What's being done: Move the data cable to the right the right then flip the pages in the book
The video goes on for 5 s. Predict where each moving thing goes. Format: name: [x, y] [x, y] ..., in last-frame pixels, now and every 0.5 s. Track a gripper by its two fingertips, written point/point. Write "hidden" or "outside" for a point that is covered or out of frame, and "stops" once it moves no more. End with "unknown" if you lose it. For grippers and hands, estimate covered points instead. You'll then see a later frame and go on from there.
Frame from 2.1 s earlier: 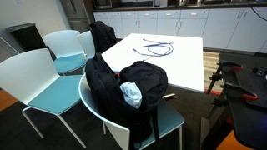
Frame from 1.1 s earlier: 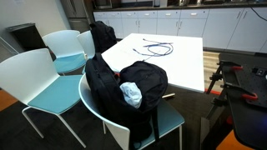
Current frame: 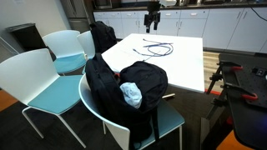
dark blue data cable: [156, 48] [156, 48] [156, 48] [156, 48] [156, 48] [158, 48] [166, 48] [177, 48] stops
gripper: [155, 30]/[148, 33] [154, 39]/[147, 43] [151, 51]/[142, 55] [152, 51]/[143, 56] [152, 53]/[144, 57] [150, 53]/[147, 55] [156, 51]/[155, 52] [165, 51]/[164, 51] [170, 48]/[164, 50] [170, 34]/[159, 39] [152, 32]/[142, 36]

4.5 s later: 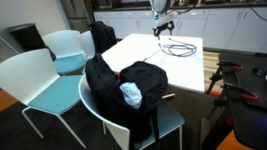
gripper: [170, 35]/[160, 39] [153, 32]/[143, 35] [141, 33]/[131, 36] [136, 33]/[124, 35] [122, 36]/[110, 37] [118, 49]/[107, 53] [119, 59]/[109, 64] [122, 60]/[113, 65] stops

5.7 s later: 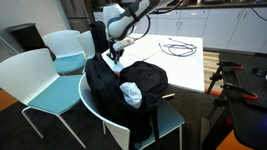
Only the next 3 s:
white book page: [121, 60] [118, 59] [118, 55] [124, 52] [131, 49] [136, 48] [139, 49]
gripper: [118, 63]/[116, 64] [116, 58]/[115, 58] [116, 51]/[116, 51] [123, 48]/[123, 48] [135, 44]/[135, 44] [141, 42]/[141, 42] [145, 39]/[142, 41]

